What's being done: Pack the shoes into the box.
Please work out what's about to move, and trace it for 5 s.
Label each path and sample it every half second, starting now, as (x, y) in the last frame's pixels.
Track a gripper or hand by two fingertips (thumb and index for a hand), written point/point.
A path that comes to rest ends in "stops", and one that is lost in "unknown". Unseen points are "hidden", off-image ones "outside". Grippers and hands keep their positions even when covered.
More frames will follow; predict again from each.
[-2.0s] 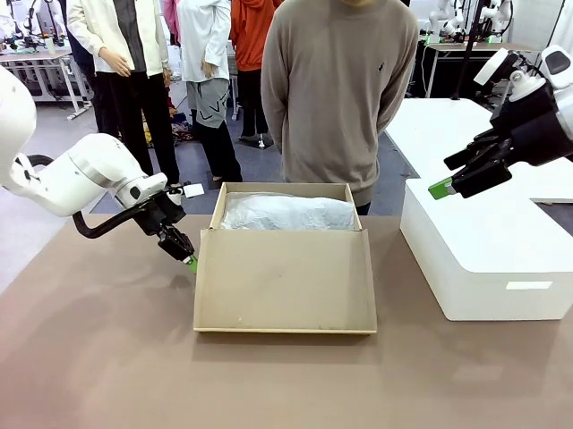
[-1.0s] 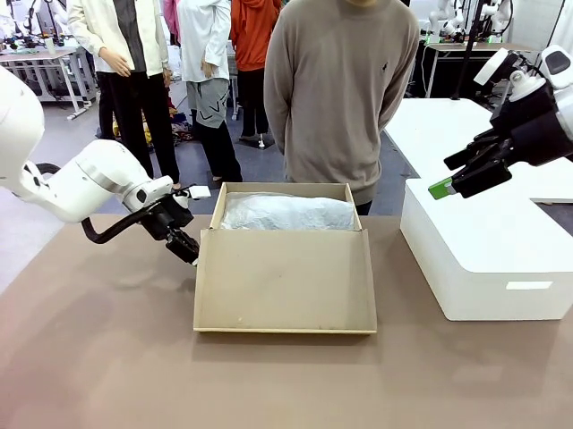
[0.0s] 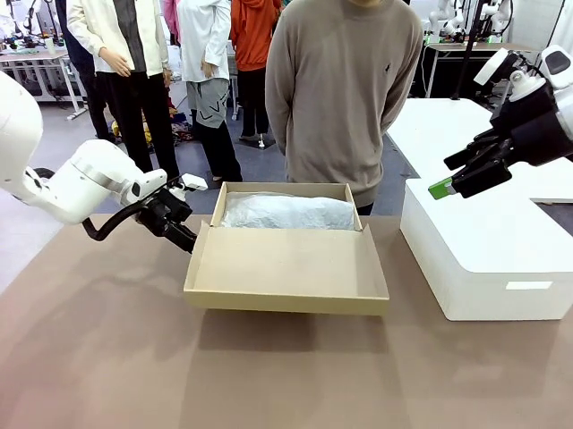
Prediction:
brown cardboard shoebox: (286, 250) (287, 229) (289, 208) (286, 216) (286, 223) stops
robot's left gripper: (212, 261)/(212, 261) (216, 242)/(216, 242) (221, 222)/(221, 222) (226, 209)/(226, 209) (219, 206)/(219, 206) (221, 204)/(221, 204) (221, 204)/(221, 204) (216, 203)/(216, 203) (183, 205)/(182, 199) (152, 209)/(153, 194) (116, 236)/(125, 217)
robot's right gripper: (446, 166)/(433, 192) (446, 166)/(433, 192) (446, 166)/(433, 192) (446, 166)/(433, 192) (446, 166)/(433, 192) (446, 166)/(433, 192) (446, 166)/(433, 192) (446, 166)/(433, 192) (446, 166)/(433, 192) (423, 162)/(417, 177) (376, 163)/(376, 164)

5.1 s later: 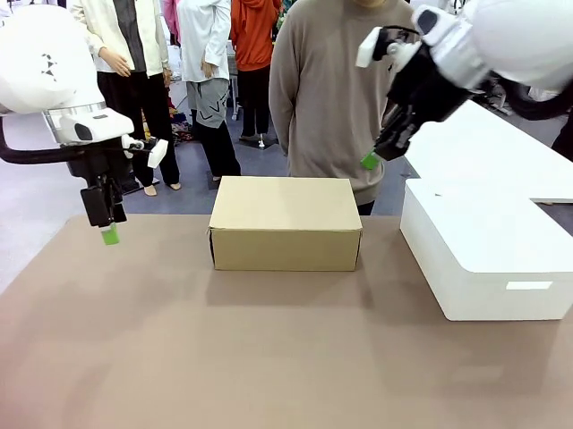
robot's right gripper: (367, 165)/(367, 165) (344, 169)/(344, 169) (345, 167)/(345, 167) (336, 166)/(336, 166) (303, 163)/(303, 163) (294, 167)/(294, 167) (295, 180)/(294, 180) (295, 194)/(295, 194) (296, 201)/(295, 201) (295, 185)/(295, 185) (298, 178)/(298, 178)

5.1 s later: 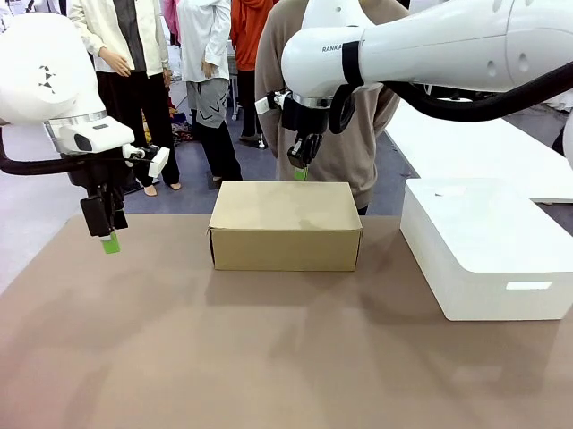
brown cardboard shoebox: (286, 226) (286, 226) (286, 226) (286, 226) (300, 194) (315, 161) (363, 135) (444, 123) (458, 137) (467, 146) (467, 146)
hand on the left: outside outside (223, 196)/(222, 208) (176, 200)/(179, 221) (205, 174)/(209, 196) (234, 149)/(239, 171) (303, 132)/(310, 151) (413, 133)/(423, 146) (449, 149)/(462, 164) (417, 179)/(423, 193) (322, 204)/(316, 213)
hand on the right: outside outside (361, 204)/(365, 210) (387, 205)/(388, 222) (390, 169)/(393, 187) (392, 133)/(399, 152) (394, 112)/(402, 131) outside outside outside (397, 152)/(401, 161)
robot's right gripper: (300, 178)/(299, 178) (311, 173)/(310, 173) (358, 176)/(351, 186) (398, 186)/(385, 210) (413, 216)/(400, 244) (414, 231)/(401, 259) stops

